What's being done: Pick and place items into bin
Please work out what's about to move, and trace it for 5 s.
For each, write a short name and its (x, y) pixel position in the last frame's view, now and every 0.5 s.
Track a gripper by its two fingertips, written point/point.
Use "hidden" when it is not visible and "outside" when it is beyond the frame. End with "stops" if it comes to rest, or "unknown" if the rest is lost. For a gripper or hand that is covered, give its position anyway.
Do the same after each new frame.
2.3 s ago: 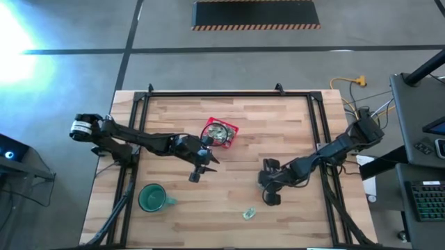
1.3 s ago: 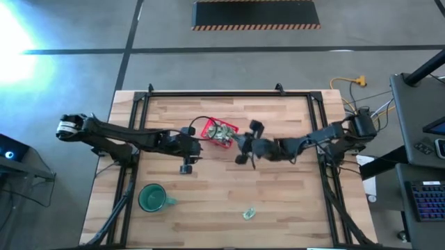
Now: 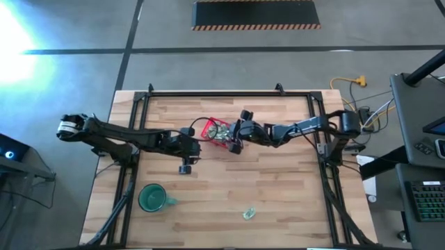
green wrapped candy: (249, 213) (249, 213) (249, 213) (249, 214) (247, 213) (248, 205) (250, 198) stops
robot's right gripper: (227, 131)/(229, 125) (238, 164)/(237, 159) (250, 201)/(248, 196) (251, 212)/(250, 208) (250, 214)/(249, 210) (251, 208)/(251, 205) (254, 193)/(254, 190) (254, 196)/(254, 189) (254, 198)/(254, 190) stops

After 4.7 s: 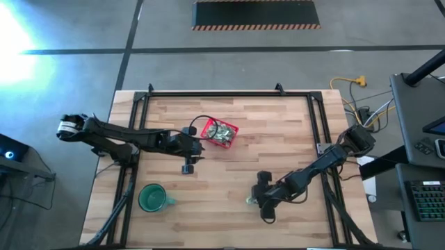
green wrapped candy: (252, 200) (252, 200) (253, 200) (253, 198) (252, 195) (248, 185) hidden hidden hidden hidden hidden
robot's right gripper: (254, 201)/(253, 192) (255, 200)/(255, 192) (256, 198)/(256, 190) (255, 194)/(255, 192) (254, 190)/(254, 190) (247, 179)/(247, 179) (240, 174)/(240, 174) (243, 183)/(243, 178) (245, 185)/(246, 176) (246, 184)/(246, 176) (243, 176)/(243, 176)

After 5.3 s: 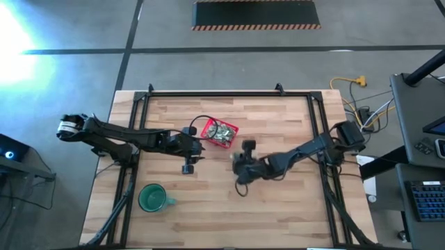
green wrapped candy: (233, 157) (225, 127) (223, 128) stops
robot's left gripper: (205, 150)/(204, 156) (204, 150)/(204, 156) (205, 150)/(205, 157) (210, 148)/(209, 155) (214, 132)/(216, 139) stops
robot's right gripper: (235, 157)/(235, 157) (225, 131)/(225, 130) (225, 131)/(225, 128) (223, 133)/(224, 126) (233, 135)/(233, 129) (252, 134)/(253, 127) (258, 141)/(258, 134) (271, 133)/(273, 127) (277, 137)/(278, 131) (280, 140)/(281, 133) (284, 142)/(285, 136)

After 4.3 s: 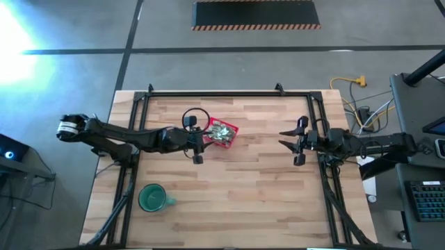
robot's left gripper: (212, 133)/(214, 140) (212, 133)/(213, 140) (212, 133)/(213, 140) (212, 133)/(213, 140) (202, 129)/(204, 136) (178, 126)/(180, 133) (169, 130)/(171, 137) (173, 134)/(175, 141) (176, 138)/(177, 144) stops
robot's right gripper: (279, 140)/(279, 134) (283, 140)/(283, 134) (285, 145)/(285, 138) (286, 145)/(286, 140) (284, 145)/(284, 139) (284, 145)/(284, 139) (284, 145)/(284, 139) (284, 145)/(284, 139) (283, 145)/(284, 140) stops

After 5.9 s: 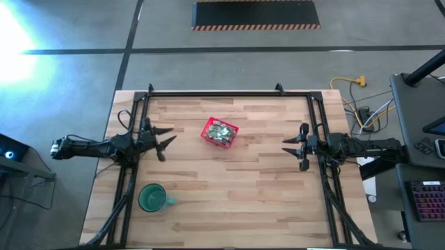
robot's left gripper: (174, 131)/(177, 137) (175, 132)/(177, 138) (175, 144)/(175, 152) (178, 146)/(178, 153) (177, 145)/(177, 151) (170, 143)/(170, 151) (173, 148)/(171, 155) stops

